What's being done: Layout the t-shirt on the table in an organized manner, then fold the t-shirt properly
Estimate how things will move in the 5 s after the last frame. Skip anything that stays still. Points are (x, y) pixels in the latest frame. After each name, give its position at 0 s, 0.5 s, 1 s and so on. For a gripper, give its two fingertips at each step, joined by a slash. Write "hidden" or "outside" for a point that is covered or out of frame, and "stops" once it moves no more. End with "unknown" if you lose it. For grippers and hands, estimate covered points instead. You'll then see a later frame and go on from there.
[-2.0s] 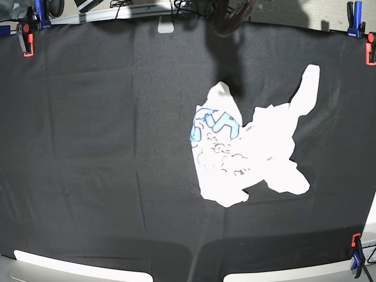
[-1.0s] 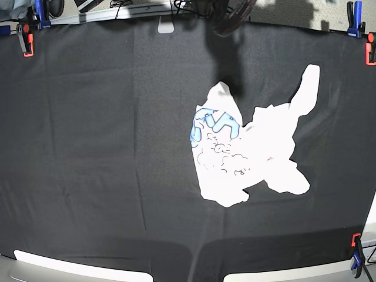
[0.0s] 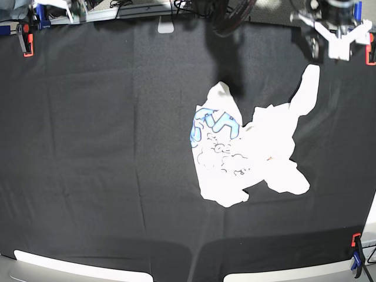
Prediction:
white printed t-shirt: (250, 147) (250, 147) (250, 147) (250, 147) (250, 147) (250, 147) (243, 143) (231, 131) (225, 129) (219, 128) (214, 125)
robot's left gripper: (350, 64)/(323, 61) (346, 133)/(317, 132) (346, 137)/(318, 137) (341, 104)/(313, 103) (338, 90)/(311, 88) (338, 90)/(311, 88) (339, 93)/(312, 91) (318, 88)/(291, 82) (324, 91)/(300, 90) (334, 84)/(314, 88) (306, 76)/(290, 77)
robot's right gripper: (91, 14)/(73, 22) (121, 114)/(100, 121) (136, 132)/(115, 140) (182, 103)/(165, 113) (225, 92)/(211, 105) (232, 102)/(223, 111) (181, 112)/(180, 112) (113, 132)/(112, 132) (113, 129)/(112, 129) (114, 118)/(113, 118) (115, 94)/(114, 95)

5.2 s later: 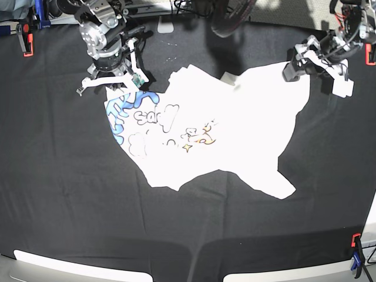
white printed t-shirt: (211, 124) (211, 124) (211, 123) (196, 103) (196, 110) (193, 109) (189, 108) stops
robot's left gripper: (302, 77)/(285, 77) (303, 79)/(285, 78) (297, 78)/(297, 78) (321, 83)/(320, 83) (321, 82)/(321, 82) (321, 78)/(321, 78) (326, 75)/(314, 72) (337, 139)/(322, 134) (291, 175)/(280, 175) (277, 159)/(268, 161) (261, 140)/(261, 140)
robot's right gripper: (114, 88)/(114, 89) (115, 87)/(114, 87) (113, 87)/(112, 87) (55, 103)/(54, 103) (20, 117)/(19, 117) (21, 114)/(20, 115) (33, 57)/(18, 66) (19, 66)/(4, 72) stops

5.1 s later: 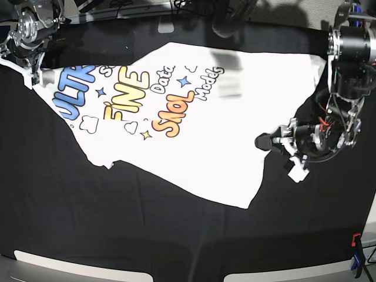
white printed t-shirt: (187, 107) (196, 106) (206, 97) (214, 88) (214, 87) (213, 87) (211, 88) stops
robot's left gripper: (265, 136)/(264, 136) (293, 102)/(293, 102) (308, 76)/(308, 76) (317, 48)/(317, 48) (318, 47)/(315, 48) (318, 48)/(315, 48) (321, 62)/(318, 62) (346, 117)/(339, 115) (342, 132)/(333, 132) (333, 129)/(326, 130) (320, 127)/(320, 127)
robot's right gripper: (18, 66)/(3, 72) (19, 67)/(4, 73) (54, 76)/(37, 82) (76, 116)/(56, 120) (128, 155)/(111, 158) (144, 150)/(142, 151) (137, 157)/(136, 158) (135, 142)/(134, 142) stops

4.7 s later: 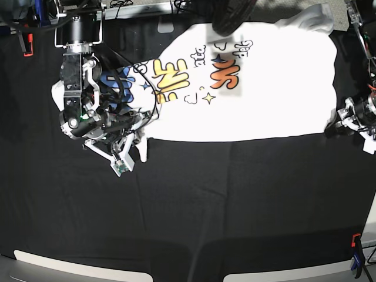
white printed t-shirt: (210, 86) (210, 91) (212, 100) (214, 107) (216, 106) (209, 110) (207, 130) (207, 151) (208, 159) (204, 159) (203, 158)
robot's left gripper: (331, 126)/(325, 127) (331, 134)/(331, 134) (339, 179)/(339, 179) (342, 167)/(341, 167) (363, 146)/(362, 146) (328, 166)/(327, 166) (319, 197)/(319, 197) (318, 210)/(318, 210) (324, 228)/(323, 228) (299, 227)/(299, 227) (297, 242)/(297, 242)
robot's right gripper: (135, 143)/(135, 143) (130, 158)/(129, 159) (84, 203)/(83, 203) (72, 170)/(70, 171) (66, 167)/(65, 167) (105, 200)/(104, 200) (103, 235)/(102, 235) (104, 259)/(104, 259) (101, 260)/(101, 260) (100, 260)/(99, 260) (98, 259)/(98, 259)

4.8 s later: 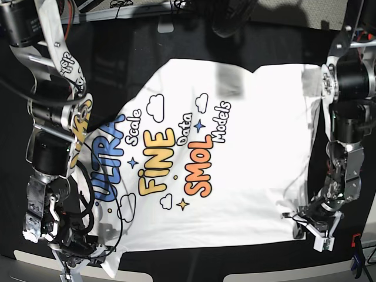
white printed t-shirt: (204, 159) (202, 158) (201, 150) (201, 150) (200, 149) (200, 149) (200, 149) (200, 149) (201, 151) (204, 157) (207, 162)
robot's left gripper: (300, 235)/(299, 235) (290, 240)/(289, 240) (291, 240)/(291, 240) (302, 250)/(297, 250) (295, 241)/(284, 241) (279, 255)/(267, 249) (263, 154)/(250, 144) (258, 105)/(245, 96) (254, 92)/(242, 83) stops
robot's right gripper: (99, 260)/(99, 260) (99, 259)/(98, 259) (105, 258)/(90, 258) (107, 256)/(91, 256) (109, 254)/(94, 254) (103, 207)/(87, 212) (122, 113)/(107, 128) (135, 81)/(130, 99) (146, 92)/(144, 101) (148, 120)/(148, 121) (173, 178)/(173, 178)

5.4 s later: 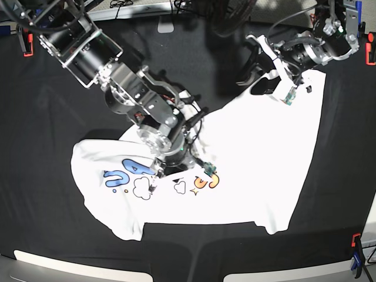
white printed t-shirt: (208, 163) (209, 163) (209, 163) (209, 163) (208, 163) (203, 157) (194, 147) (185, 137) stops
robot's left gripper: (254, 92)/(242, 83) (254, 92)/(242, 83) (254, 93)/(242, 84) (254, 93)/(242, 84) (254, 93)/(242, 84) (263, 94)/(250, 86) (263, 100)/(251, 92) (263, 100)/(251, 92) (263, 100)/(251, 92) (263, 101)/(251, 92) (294, 84)/(282, 75)
robot's right gripper: (182, 170)/(177, 179) (207, 164)/(195, 182) (206, 98)/(193, 113) (196, 104)/(184, 118) (176, 110)/(176, 110) (144, 68)/(144, 69) (93, 23)/(93, 24) (83, 12)/(83, 12) (84, 47)/(74, 57) (113, 29)/(106, 40) (123, 1)/(114, 14)

